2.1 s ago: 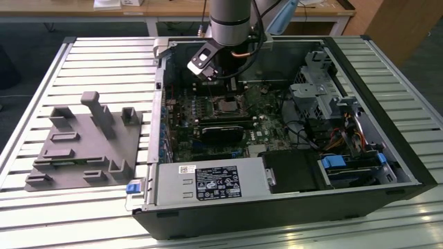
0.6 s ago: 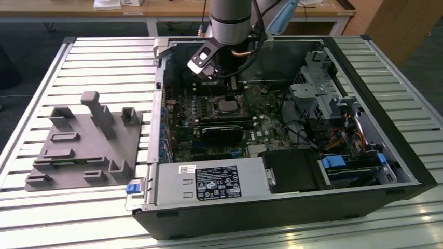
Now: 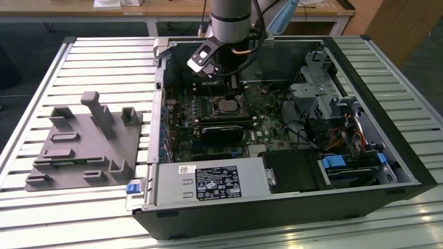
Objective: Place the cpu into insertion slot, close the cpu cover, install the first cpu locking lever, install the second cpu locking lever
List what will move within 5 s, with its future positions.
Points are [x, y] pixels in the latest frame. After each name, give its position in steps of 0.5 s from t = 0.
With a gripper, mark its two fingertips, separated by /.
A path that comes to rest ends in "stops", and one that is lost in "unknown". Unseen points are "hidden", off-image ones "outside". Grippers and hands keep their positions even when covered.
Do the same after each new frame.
gripper: [230, 103]/[230, 102] [230, 102]/[230, 102] [230, 101]/[230, 101] [230, 100]/[230, 99] [230, 96]/[230, 96] [231, 92]/[231, 92] [230, 90]/[230, 90] [231, 92]/[231, 92] [235, 92]/[235, 92] [239, 91]/[238, 91] [240, 90]/[240, 90]

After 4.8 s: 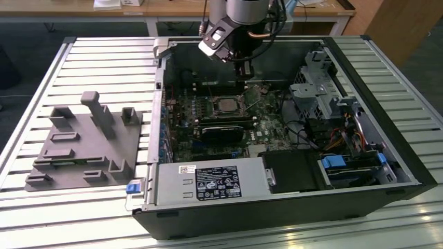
gripper: [239, 90]/[239, 90] [243, 90]/[243, 90] [245, 90]/[245, 90] [246, 93]/[246, 93] [247, 93]/[247, 93] [249, 93]/[249, 93] [251, 93]/[251, 93] [254, 93]/[254, 93] [256, 93]/[256, 92] [258, 92]/[258, 92] [260, 92]/[260, 92]

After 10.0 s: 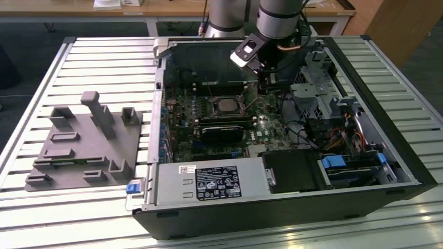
metal CPU socket cover: [250, 96] [249, 96] [248, 95] [247, 95] [246, 94] [245, 94] [244, 94] [244, 94] [243, 94] [242, 94] [234, 100]
gripper: [259, 96]/[259, 96] [258, 96]/[258, 96] [256, 96]/[256, 96] [255, 96]/[255, 96] [254, 97]/[254, 96] [253, 97]/[253, 96] [252, 97]/[252, 96] [251, 97]/[251, 97] [250, 97]/[250, 97] stops

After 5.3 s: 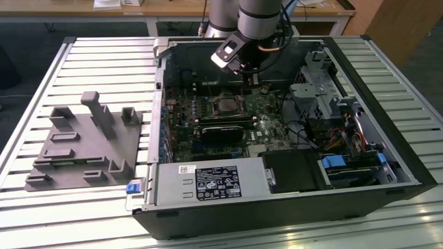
gripper: [246, 97]/[246, 97] [244, 98]/[244, 98] [238, 99]/[238, 99] [236, 100]/[236, 100] [235, 101]/[235, 101] [235, 102]/[235, 101] [235, 102]/[235, 102] [234, 102]/[234, 102] [231, 103]/[231, 102] [227, 104]/[227, 103] [224, 105]/[224, 105]

